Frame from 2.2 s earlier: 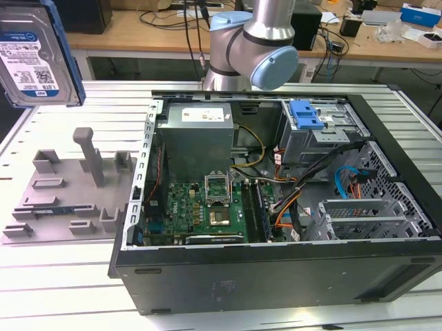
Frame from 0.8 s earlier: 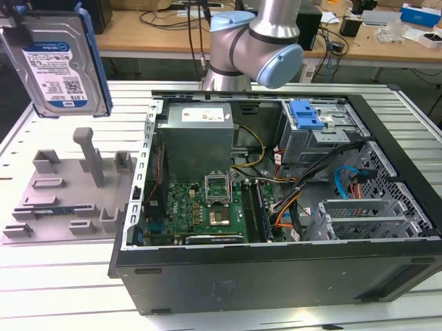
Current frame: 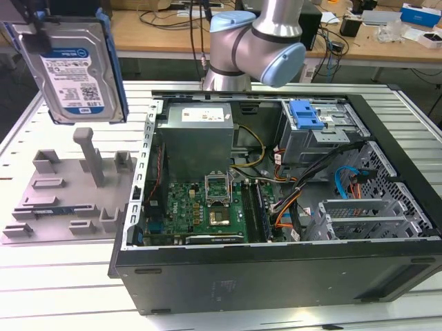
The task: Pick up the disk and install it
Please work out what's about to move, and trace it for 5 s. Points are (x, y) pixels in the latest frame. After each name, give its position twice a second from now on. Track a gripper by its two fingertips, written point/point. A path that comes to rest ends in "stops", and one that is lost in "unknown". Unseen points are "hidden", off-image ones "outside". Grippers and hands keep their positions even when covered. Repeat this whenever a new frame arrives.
hard drive in blue caddy: (72, 72) (87, 78) (104, 82) (120, 86) (138, 91) (160, 97) (182, 103) (203, 108) (223, 111) (244, 115) (263, 118)
gripper: (46, 43)/(39, 53) (61, 48)/(54, 58) (82, 52)/(77, 63) (98, 56)/(94, 67) (116, 60)/(112, 72) (134, 66)/(132, 78) (154, 72)/(153, 84) (176, 78)/(176, 91) (202, 82)/(204, 95) (224, 84)/(227, 98) (243, 86)/(247, 100)

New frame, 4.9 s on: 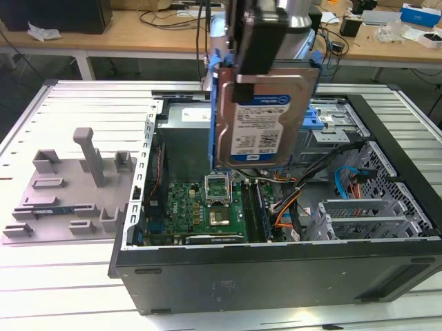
hard drive in blue caddy: (260, 117) (273, 119) (287, 120) (300, 121) (300, 121) (301, 121) (301, 121) (301, 121) (302, 121) (306, 125) (312, 129)
gripper: (239, 86)/(243, 100) (265, 88)/(270, 103) (275, 90)/(282, 104) (276, 90)/(282, 104) (276, 90)/(282, 104) (276, 90)/(283, 104) (277, 90)/(283, 104) (277, 90)/(283, 104) (277, 90)/(284, 104) (281, 93)/(287, 107) (288, 96)/(294, 111)

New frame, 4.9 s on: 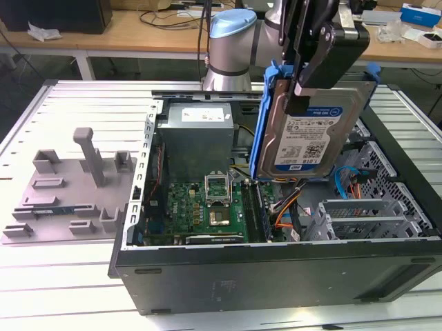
hard drive in blue caddy: (311, 128) (316, 131) (321, 133) (328, 137) (336, 142) (345, 146) (354, 150) (371, 152) (391, 153) (399, 154) (401, 155)
gripper: (287, 96)/(293, 111) (293, 97)/(300, 112) (298, 100)/(305, 115) (304, 105)/(311, 121) (311, 110)/(319, 126) (321, 113)/(329, 130) (331, 118)/(340, 134) (350, 121)/(361, 138) (374, 122)/(385, 138) (383, 123)/(395, 139) (383, 123)/(395, 140)

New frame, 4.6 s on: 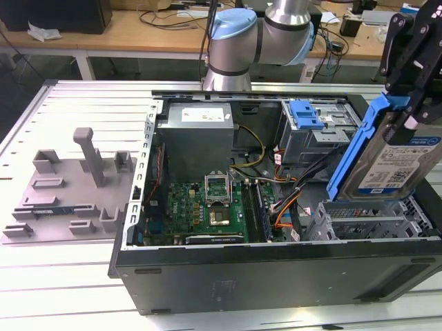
hard drive in blue caddy: (401, 154) (401, 155) (401, 156) (401, 157) (401, 158) (402, 159) (402, 160) (401, 161) (400, 162) (400, 164) (398, 166)
gripper: (383, 123)/(395, 139) (383, 123)/(395, 140) (383, 124)/(395, 140) (384, 126)/(396, 142) (384, 126)/(396, 143) (384, 127)/(396, 144) (384, 128)/(396, 145) (384, 129)/(396, 146) (384, 131)/(396, 147) (383, 132)/(395, 149) (381, 135)/(393, 152)

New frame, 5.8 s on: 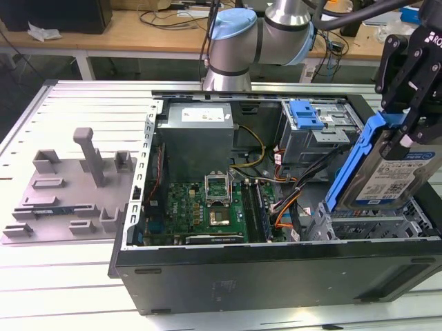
hard drive in blue caddy: (396, 168) (395, 170) (393, 173) (391, 177) (388, 182) (385, 187) (382, 192) (378, 197) (374, 203) (370, 209) (365, 215)
gripper: (379, 138)/(391, 155) (378, 140)/(390, 157) (376, 143)/(388, 160) (374, 148)/(386, 165) (372, 153)/(383, 170) (370, 158)/(381, 176) (367, 165)/(377, 182) (365, 172)/(375, 189) (364, 170)/(376, 192) (362, 170)/(374, 192) (359, 165)/(376, 196)

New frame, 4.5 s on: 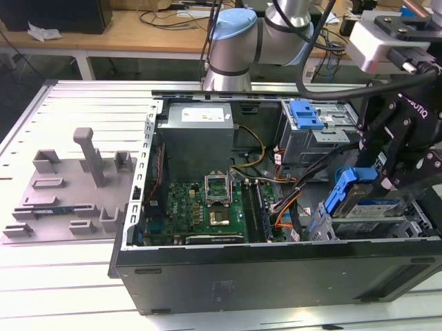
hard drive in blue caddy: (370, 209) (365, 215) (361, 222) (356, 228) (353, 232) stops
gripper: (362, 170)/(374, 192) (359, 165)/(376, 196) (359, 165)/(376, 196) (359, 165)/(376, 196) (359, 165)/(376, 196) (354, 157)/(371, 186) (356, 142)/(372, 167) (371, 145)/(388, 170) (380, 148)/(398, 172) (380, 150)/(395, 174) (374, 148)/(389, 170)

